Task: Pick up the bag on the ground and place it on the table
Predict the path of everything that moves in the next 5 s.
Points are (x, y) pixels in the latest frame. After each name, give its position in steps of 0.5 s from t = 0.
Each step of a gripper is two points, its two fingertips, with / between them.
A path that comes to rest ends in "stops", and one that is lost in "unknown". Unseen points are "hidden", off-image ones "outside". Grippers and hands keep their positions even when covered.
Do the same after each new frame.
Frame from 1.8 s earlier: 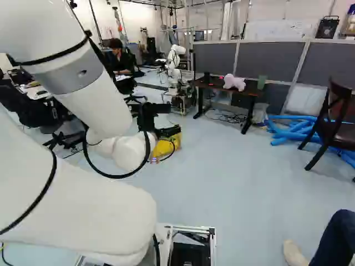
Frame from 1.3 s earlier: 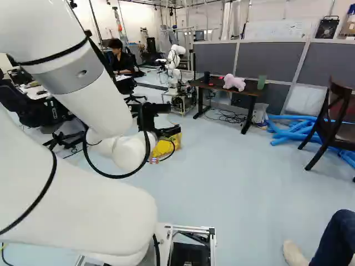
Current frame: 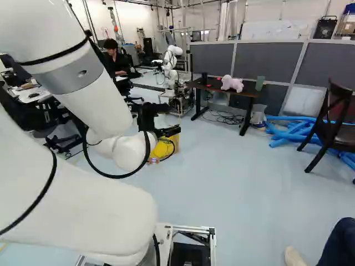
yellow lemon-print tote bag: (161, 146) (165, 150) (174, 155) (180, 162) (181, 170) (182, 179) (182, 186) stops

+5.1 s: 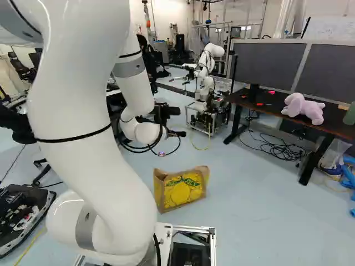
black robot gripper: (186, 135)/(184, 132) (187, 140)/(184, 137) (187, 142)/(185, 140) (187, 146)/(185, 143) (187, 151)/(184, 148) (185, 158)/(183, 154) (184, 165)/(183, 161) (183, 170)/(181, 166) (182, 176)/(180, 171) (181, 180)/(180, 175) (181, 181)/(180, 176)

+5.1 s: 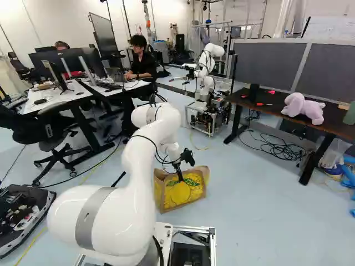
yellow lemon-print tote bag: (181, 188) (181, 188) (181, 188) (179, 185) (177, 183) stops
black robot gripper: (181, 181)/(180, 176) (181, 184)/(179, 177) (180, 185)/(178, 179) (178, 181)/(177, 179) (177, 179)/(176, 178) stops

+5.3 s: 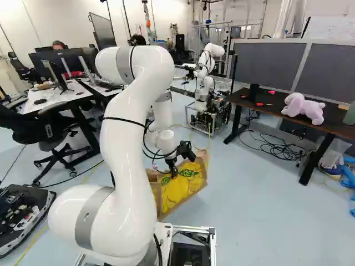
yellow lemon-print tote bag: (175, 183) (174, 180) (172, 177) (170, 175) (168, 172) (165, 169) (162, 165) (160, 162) (161, 157) (162, 153) (163, 148)
black robot gripper: (174, 178)/(174, 177) (174, 175)/(173, 174) (173, 173)/(172, 171) (171, 171)/(171, 169) (170, 168)/(169, 166) (168, 165)/(167, 163) (166, 162)/(165, 160) (164, 159)/(163, 157) (165, 154)/(165, 152) (167, 149)/(166, 147) (168, 144)/(167, 142)

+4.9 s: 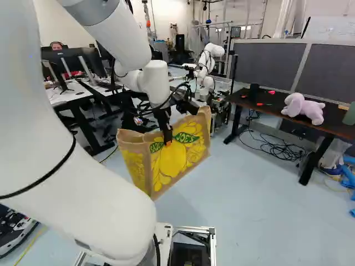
yellow lemon-print tote bag: (163, 149) (162, 145) (160, 140) (159, 136) (156, 129) (155, 126) stops
black robot gripper: (169, 145)/(168, 144) (168, 140)/(166, 138) (166, 134)/(165, 133) (165, 129)/(164, 127) (164, 122)/(163, 120) (163, 119)/(162, 117) stops

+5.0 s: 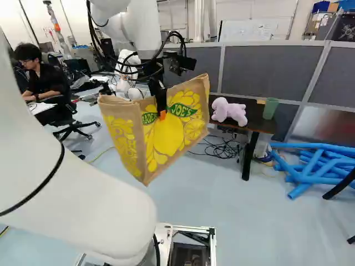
yellow lemon-print tote bag: (155, 125) (154, 125) (155, 125) (154, 124) (153, 120) (150, 114) (148, 109) (146, 105) (145, 103) stops
black robot gripper: (163, 119)/(162, 117) (163, 119)/(162, 117) (163, 119)/(162, 117) (163, 118)/(162, 116) (161, 115)/(160, 113) (159, 108)/(158, 106) (158, 102)/(157, 101) (157, 97)/(156, 96) (156, 93)/(155, 91) stops

